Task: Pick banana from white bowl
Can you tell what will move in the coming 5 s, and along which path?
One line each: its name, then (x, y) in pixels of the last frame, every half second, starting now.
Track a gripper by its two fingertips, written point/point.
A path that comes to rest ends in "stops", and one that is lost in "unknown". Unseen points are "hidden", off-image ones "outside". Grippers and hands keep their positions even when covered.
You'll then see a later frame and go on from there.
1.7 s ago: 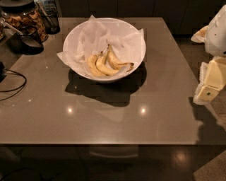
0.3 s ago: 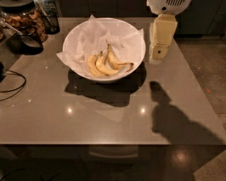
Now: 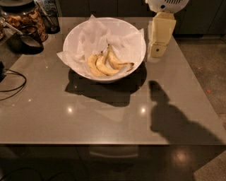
robot gripper: (153, 60)/(152, 23) (136, 54)/(136, 21) (124, 51)/(125, 20) (118, 50)/(120, 21) (118, 52)/(122, 23) (118, 55)/(124, 28) (117, 56)/(123, 30) (116, 56)/(121, 32) (115, 57)/(120, 33) (114, 59)/(119, 35) (114, 62)/(119, 39)

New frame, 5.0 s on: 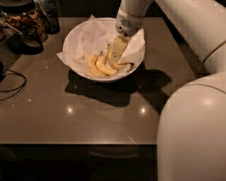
robot gripper: (114, 62)/(119, 39) (115, 63)/(119, 40) (115, 65)/(119, 42) (114, 66)/(118, 43) (113, 67)/(117, 45) (113, 68)/(117, 46) (113, 70)/(116, 48) (112, 71)/(116, 50) (112, 70)/(115, 56) (112, 70)/(114, 61) (113, 68)/(115, 61)

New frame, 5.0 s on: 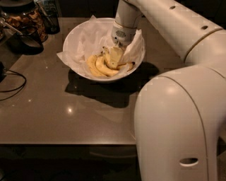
yellow banana with brown streak: (116, 63) (119, 59) (120, 56) (120, 54) (118, 52) (116, 52) (118, 57) (118, 57) (116, 56) (115, 55) (115, 57)
robot gripper: (113, 68)/(115, 61) (116, 62)/(118, 56) (118, 59)/(121, 52) (119, 57)/(121, 51) (116, 55)/(118, 48) (114, 55)/(116, 48) (115, 60)/(118, 53) (115, 60)/(118, 53) (113, 59)/(115, 52) (111, 59)/(113, 51) (111, 60)/(114, 52)

